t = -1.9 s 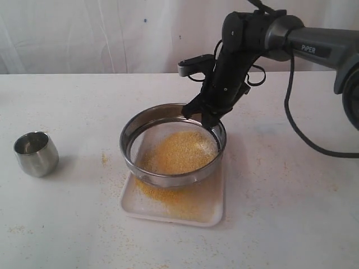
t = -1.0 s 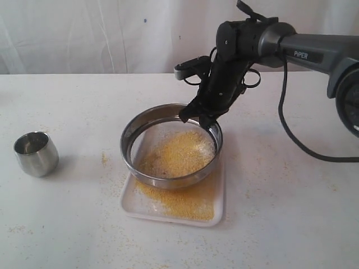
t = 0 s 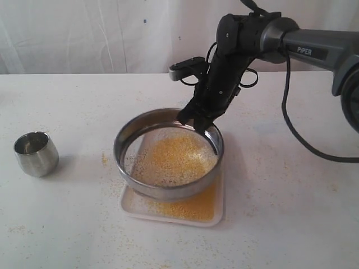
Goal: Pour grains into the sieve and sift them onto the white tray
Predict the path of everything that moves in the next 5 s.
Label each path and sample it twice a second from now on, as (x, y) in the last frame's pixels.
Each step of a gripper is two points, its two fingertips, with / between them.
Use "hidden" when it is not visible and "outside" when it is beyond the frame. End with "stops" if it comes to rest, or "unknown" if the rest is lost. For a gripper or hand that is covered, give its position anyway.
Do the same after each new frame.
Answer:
round steel sieve: (169, 154) (170, 152) (168, 148) (166, 144) (167, 149) (172, 151) (167, 149) (171, 144) (172, 160) stops
robot's right gripper: (196, 133)/(197, 132) (190, 128)/(192, 128) (200, 127)/(202, 126) (203, 129)/(204, 129) (196, 129)/(198, 128) (201, 128)/(202, 127) (197, 128)/(199, 127) (204, 127)/(205, 126) (201, 135)/(203, 134) (207, 129)/(209, 129) (203, 133)/(205, 133)

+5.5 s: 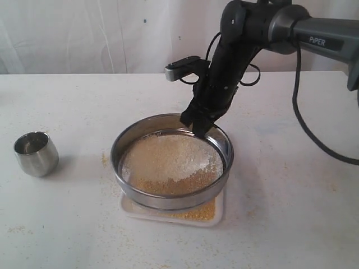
round steel sieve: (172, 162) (177, 163) (182, 164) (180, 158) (176, 151) (172, 147) (181, 155) (180, 153) (178, 153) (180, 161) (181, 169)
robot's right gripper: (198, 133)/(199, 132) (201, 134)/(202, 133) (217, 142)/(219, 141) (198, 127)/(200, 126) (212, 129)/(214, 128) (209, 138)/(211, 138) (212, 131)/(213, 130) (210, 128)/(212, 127) (212, 128)/(214, 128) (198, 124)/(200, 124) (212, 131)/(214, 130)

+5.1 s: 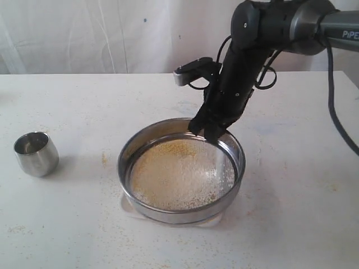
round steel sieve: (181, 171) (173, 167) (169, 174) (179, 163) (171, 152) (176, 155) (177, 172) (169, 156) (169, 168) stops
robot's right gripper: (209, 138)/(210, 137) (208, 131)/(209, 130) (201, 142)/(202, 141) (210, 135)/(212, 134) (208, 133)/(210, 132) (209, 144)/(210, 143) (209, 134)/(210, 133) (206, 134)/(208, 133) (199, 137)/(201, 136) (203, 142)/(205, 141) (205, 149)/(207, 148)

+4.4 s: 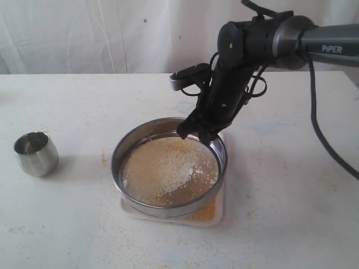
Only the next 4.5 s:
robot's right gripper: (202, 140)/(203, 139) (205, 144)/(207, 144) (195, 141)/(213, 134) (262, 118)/(262, 118) outside outside outside outside stops

